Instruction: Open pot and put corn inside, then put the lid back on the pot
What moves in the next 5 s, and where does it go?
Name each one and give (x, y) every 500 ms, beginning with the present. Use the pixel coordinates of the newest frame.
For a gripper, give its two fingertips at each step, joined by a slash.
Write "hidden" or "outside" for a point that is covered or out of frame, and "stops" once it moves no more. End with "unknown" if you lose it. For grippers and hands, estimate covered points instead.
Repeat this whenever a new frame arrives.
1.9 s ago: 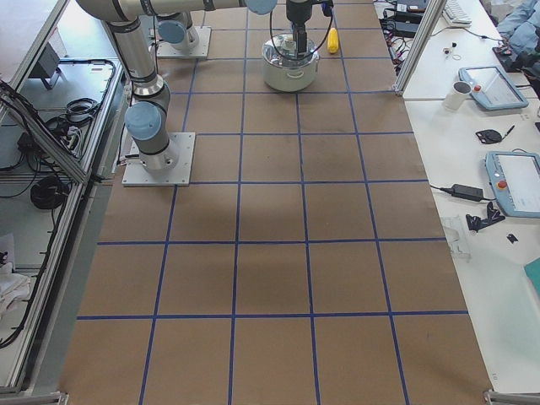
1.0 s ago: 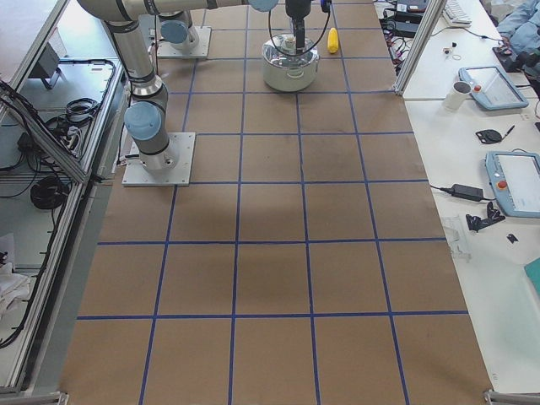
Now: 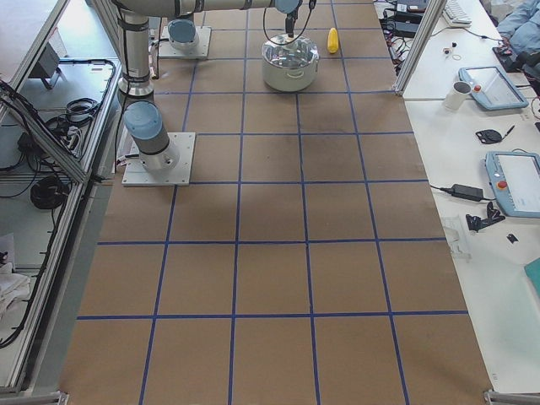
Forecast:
glass pot lid: (290, 50) (290, 50) (290, 50) (290, 50) (290, 50) (291, 47) (291, 42) (292, 49) (293, 56) (294, 63) (294, 70)
yellow corn cob: (333, 40) (333, 40) (333, 40) (333, 40) (333, 40) (333, 40) (333, 40) (334, 36) (330, 34) (319, 32) (309, 30)
robot's left gripper: outside outside (332, 10)/(315, 15) (338, 21)/(321, 26) (341, 26)/(325, 31) (341, 30)/(325, 35) (340, 33)/(324, 37) (336, 34)/(329, 36) (334, 17)/(326, 19) (318, 2)/(311, 3) (307, 21)/(301, 22)
robot's right gripper: (296, 20)/(292, 37) (292, 24)/(288, 39) (297, 32)/(291, 47) (296, 38)/(291, 50) (293, 40)/(290, 50) (293, 40)/(290, 48) (294, 34)/(291, 42) (297, 35)/(294, 44) (297, 48)/(295, 56) (299, 54)/(298, 63) (299, 56)/(298, 65)

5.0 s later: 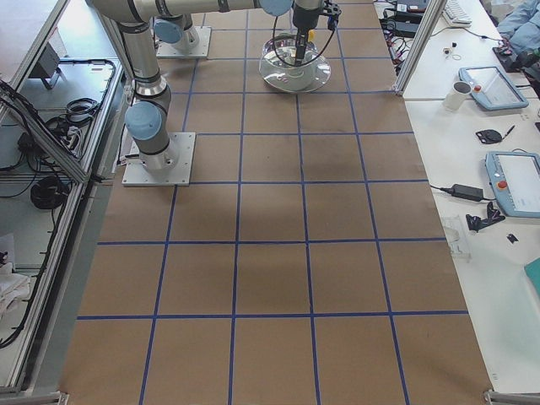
glass pot lid: (294, 70) (294, 70) (294, 70) (294, 70) (294, 69) (294, 67) (294, 54) (293, 37) (292, 29) (291, 34) (291, 38)
yellow corn cob: (310, 30) (301, 33) (295, 37) (293, 44) (290, 51) (285, 58) stops
robot's left gripper: (308, 20)/(301, 21) (300, 34)/(293, 35) (298, 41)/(292, 42) (301, 43)/(294, 44) (307, 40)/(291, 43) (306, 34)/(289, 37) (309, 9)/(291, 14) outside outside outside outside
robot's right gripper: (299, 56)/(298, 65) (299, 57)/(298, 66) (299, 56)/(298, 66) (299, 56)/(298, 65) (299, 56)/(298, 65) (299, 56)/(298, 65) (298, 45)/(295, 54) (296, 26)/(292, 35) (296, 22)/(291, 30) (295, 26)/(291, 35) (294, 31)/(290, 39)

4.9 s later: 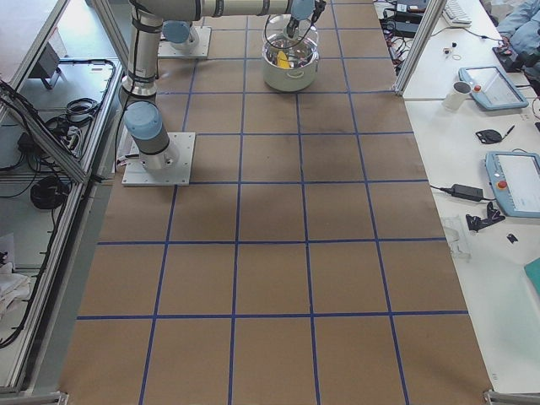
glass pot lid: (291, 37) (291, 40) (290, 42) (290, 44) (290, 46) stops
robot's right gripper: (294, 30)/(290, 38) (293, 34)/(289, 42) (293, 36)/(289, 44) (293, 37)/(289, 45) (293, 38)/(289, 46) (291, 41)/(287, 48) (291, 41)/(287, 49) (293, 43)/(289, 50) (296, 39)/(289, 49) (302, 29)/(295, 44) (305, 37)/(302, 54)

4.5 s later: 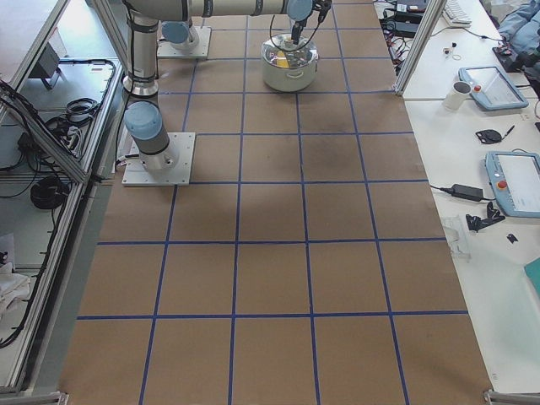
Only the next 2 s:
robot's right gripper: (302, 29)/(295, 44) (305, 37)/(302, 54) (304, 55)/(305, 72) (302, 52)/(302, 67) (300, 47)/(301, 62)

